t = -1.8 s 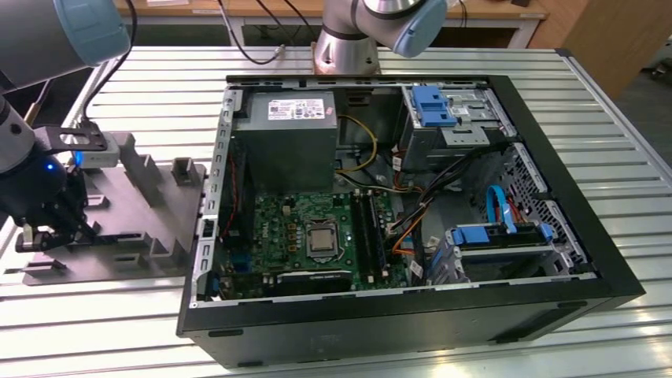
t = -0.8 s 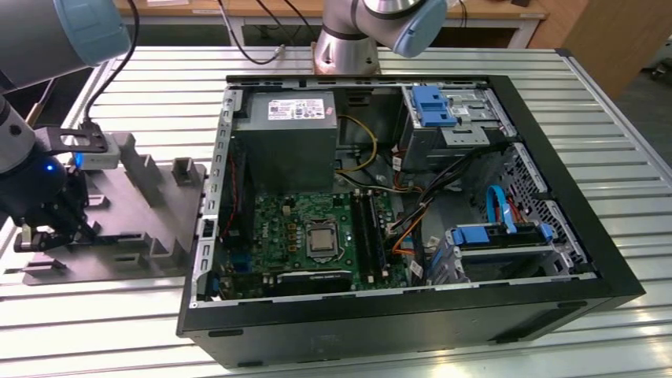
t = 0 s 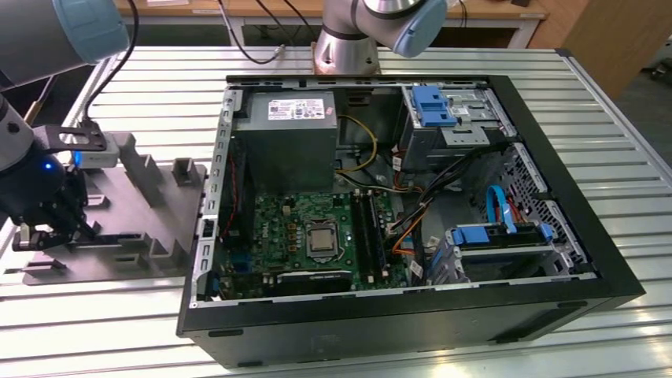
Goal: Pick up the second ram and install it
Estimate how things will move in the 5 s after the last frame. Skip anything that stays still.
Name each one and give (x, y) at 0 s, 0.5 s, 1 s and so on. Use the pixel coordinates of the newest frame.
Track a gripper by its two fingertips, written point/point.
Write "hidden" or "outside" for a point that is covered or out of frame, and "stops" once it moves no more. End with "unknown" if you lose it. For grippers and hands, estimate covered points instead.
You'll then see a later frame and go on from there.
blue RAM module: (90, 239) (90, 239) (89, 238) (87, 235) (83, 230) (77, 224) (69, 217) (60, 208) (52, 200) (46, 192) (40, 186)
gripper: (92, 249)/(92, 250) (92, 248)/(91, 249) (91, 248)/(91, 249) (87, 245)/(87, 246) (81, 240)/(81, 241) (74, 234)/(74, 235) (66, 228)/(66, 229) (59, 221)/(58, 222) (45, 210)/(44, 211) (37, 204)/(37, 205) (30, 198)/(29, 199)

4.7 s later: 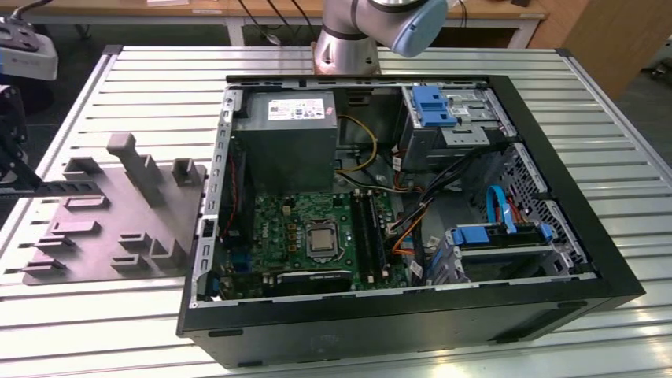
blue RAM module: (43, 189) (37, 184) (31, 179) (26, 173) (20, 168) (14, 163) (8, 158) (6, 156) (6, 154) (14, 154) (22, 154)
gripper: (34, 201)/(34, 202) (27, 196)/(27, 197) (21, 191)/(21, 192) (16, 186)/(15, 187) (10, 182)/(10, 183) (4, 177)/(3, 178) outside outside outside outside (2, 166)/(1, 167)

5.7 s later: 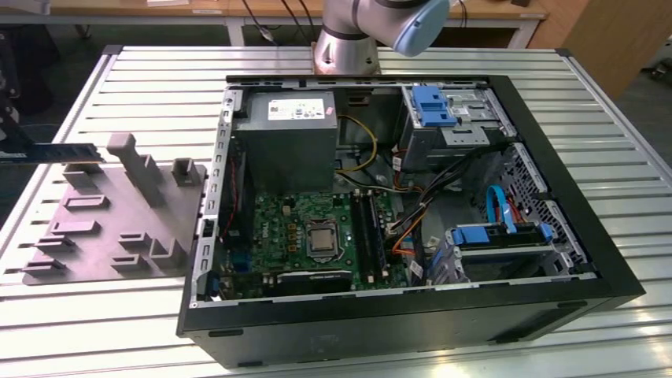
blue RAM module: (34, 154) (54, 153) (69, 153) (90, 152) (110, 152) (129, 151) (146, 150) (164, 150) (183, 149) (204, 148) (226, 147)
gripper: (22, 165)/(22, 166) (41, 164)/(40, 165) (61, 163)/(60, 164) (80, 162)/(80, 163) (100, 160)/(99, 161) (120, 159)/(119, 160) (140, 158)/(139, 159) (159, 157)/(158, 158) (179, 156)/(178, 157) (199, 155)/(199, 156) (218, 154)/(218, 155)

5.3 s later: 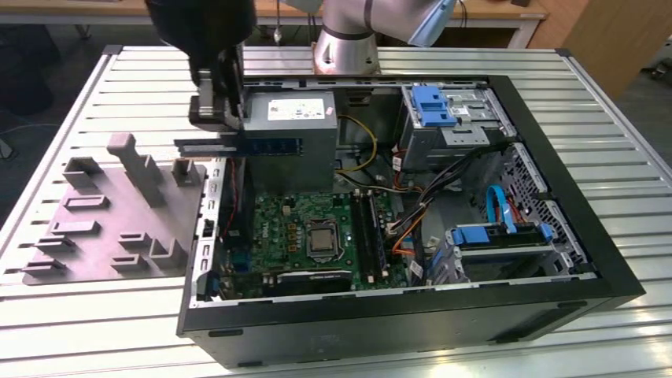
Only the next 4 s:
blue RAM module: (238, 147) (257, 147) (276, 146) (298, 146) (318, 146) (332, 145) (336, 148) (338, 151) (340, 154)
gripper: (231, 153)/(231, 154) (252, 152)/(252, 153) (274, 151)/(273, 152) (295, 149)/(295, 150) (315, 148)/(315, 149) (330, 148)/(330, 149) (332, 147)/(332, 148) (332, 151)/(332, 152) (337, 157)/(337, 158)

